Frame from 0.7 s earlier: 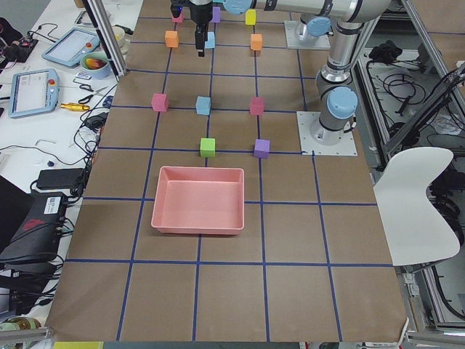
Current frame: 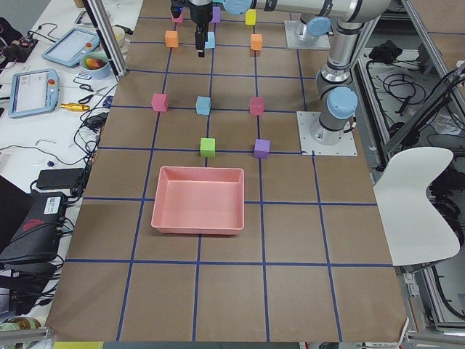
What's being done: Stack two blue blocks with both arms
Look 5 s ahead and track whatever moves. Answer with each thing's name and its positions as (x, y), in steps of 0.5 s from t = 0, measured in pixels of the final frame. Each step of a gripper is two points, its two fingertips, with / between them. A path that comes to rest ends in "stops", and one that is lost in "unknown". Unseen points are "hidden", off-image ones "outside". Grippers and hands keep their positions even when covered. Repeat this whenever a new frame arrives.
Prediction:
light blue block: (203, 105) (203, 105) (203, 105) (203, 105) (203, 105) (203, 105) (203, 105) (203, 105) (201, 103) (198, 101) (196, 98)
robot's left gripper: (202, 58)/(205, 44) (203, 59)/(206, 45) (205, 59)/(207, 44) (201, 72)/(204, 57) (204, 93)/(206, 79) (206, 103)/(209, 90) (202, 107)/(205, 94) (203, 111)/(206, 97) (203, 111)/(206, 100) (202, 108)/(203, 101) (196, 103)/(198, 95)
robot's right gripper: outside outside (214, 3)/outside (202, 22)/(203, 12) (202, 35)/(201, 25) (210, 43)/(209, 33) (211, 44)/(210, 37) (202, 37)/(202, 31) (189, 43)/(190, 36) (183, 61)/(185, 55) (184, 69)/(187, 63)

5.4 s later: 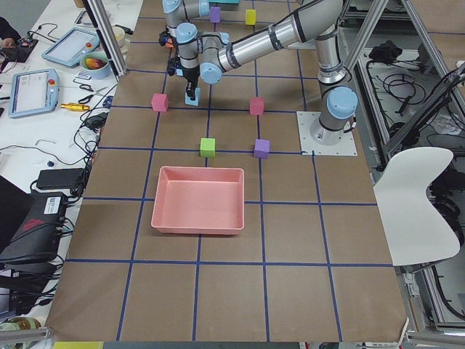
light blue block: (193, 96) (189, 93) (187, 91) (186, 91) (185, 87) (183, 79) (181, 67) (181, 59) stops
robot's left gripper: (193, 100)/(195, 93) (189, 98)/(191, 90) (187, 96)/(189, 88) (187, 95)/(189, 88) (186, 93)/(188, 86) (183, 81)/(184, 74) (182, 67)/(183, 60) (182, 63)/(183, 57) (184, 64)/(185, 57) (181, 62)/(184, 51) (181, 57)/(185, 45)
robot's right gripper: (185, 71)/(187, 65) (185, 73)/(187, 67) (182, 73)/(185, 67) (183, 72)/(186, 65) (185, 61)/(189, 51) (189, 26)/(193, 16) (208, 6)/outside (223, 4)/outside (219, 1)/outside outside outside

